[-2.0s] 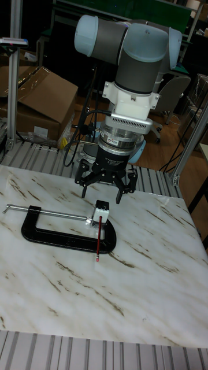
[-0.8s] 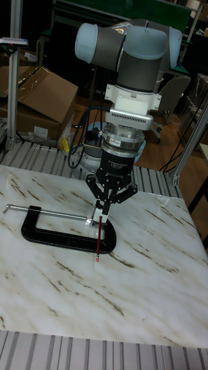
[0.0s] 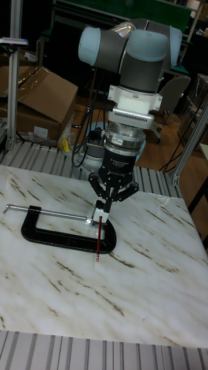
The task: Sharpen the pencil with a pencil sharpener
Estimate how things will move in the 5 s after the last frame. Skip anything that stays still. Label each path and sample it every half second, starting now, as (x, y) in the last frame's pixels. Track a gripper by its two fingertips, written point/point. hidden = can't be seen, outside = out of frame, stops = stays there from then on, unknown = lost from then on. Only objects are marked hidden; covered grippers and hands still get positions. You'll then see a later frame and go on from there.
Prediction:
black two-finger gripper: (105, 212)/(108, 213) (105, 212)/(107, 213) (104, 212)/(107, 213) (106, 211)/(108, 212) (107, 210)/(109, 211) (106, 209)/(109, 210) (105, 208)/(108, 208) (107, 206)/(109, 206) (109, 201)/(111, 202) (111, 193)/(114, 194) (113, 186)/(116, 186)

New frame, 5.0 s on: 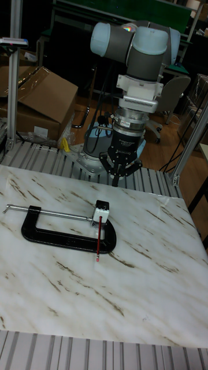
black two-finger gripper: (113, 186)/(116, 186) (111, 188)/(114, 189) (109, 190)/(112, 191) (108, 192)/(110, 193) (108, 195)/(110, 195) (109, 196)/(111, 197) (110, 193)/(112, 194) (110, 191)/(113, 191) (110, 190)/(112, 191) (107, 192)/(111, 192) (104, 196)/(109, 197)

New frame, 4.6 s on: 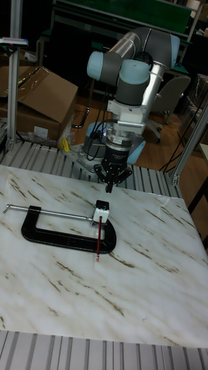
black two-finger gripper: (107, 192)/(110, 192) (103, 197)/(109, 198) (98, 202)/(108, 203) (98, 201)/(108, 202) (98, 199)/(109, 201) (99, 197)/(109, 199) (98, 199)/(109, 201) (97, 201)/(108, 203) (97, 204)/(107, 205) (96, 206)/(106, 208) (98, 208)/(105, 208)

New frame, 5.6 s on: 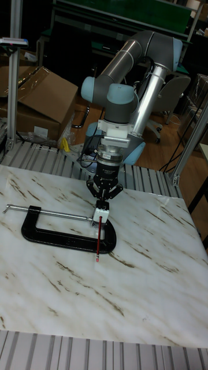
black sharpener crank handle: hidden hidden hidden (94, 206) (94, 205) (93, 204) (93, 204) (93, 204) (93, 203) (94, 202) (96, 200)
black two-finger gripper: (101, 209)/(103, 209) (99, 208)/(102, 209) (98, 208)/(100, 208) (96, 207)/(99, 208) (96, 206)/(98, 207) (95, 206)/(98, 206) (95, 205)/(98, 206) (96, 204)/(100, 205) (95, 203)/(100, 204) (96, 202)/(100, 203) (97, 200)/(101, 201)

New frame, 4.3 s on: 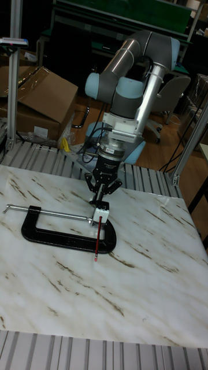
black sharpener crank handle: (94, 202) (95, 201) (97, 199) (98, 198) (95, 203) hidden hidden hidden hidden hidden hidden
black two-finger gripper: (95, 203)/(99, 204) (96, 201)/(101, 202) (98, 199)/(102, 200) (99, 197)/(104, 198) (103, 196)/(108, 197) (105, 195)/(110, 196) (105, 196)/(110, 197) (102, 198)/(109, 200) (99, 201)/(107, 203) (98, 201)/(106, 203) (98, 200)/(107, 201)

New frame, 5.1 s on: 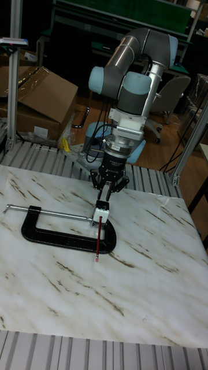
black two-finger gripper: (98, 199)/(107, 201) (98, 200)/(106, 201) (97, 200)/(106, 202) (97, 201)/(105, 202) (97, 202)/(105, 203) (96, 202)/(104, 202) (96, 202)/(104, 201) (95, 203)/(103, 201) (95, 203)/(103, 200) (94, 203)/(102, 200) (94, 201)/(103, 200)

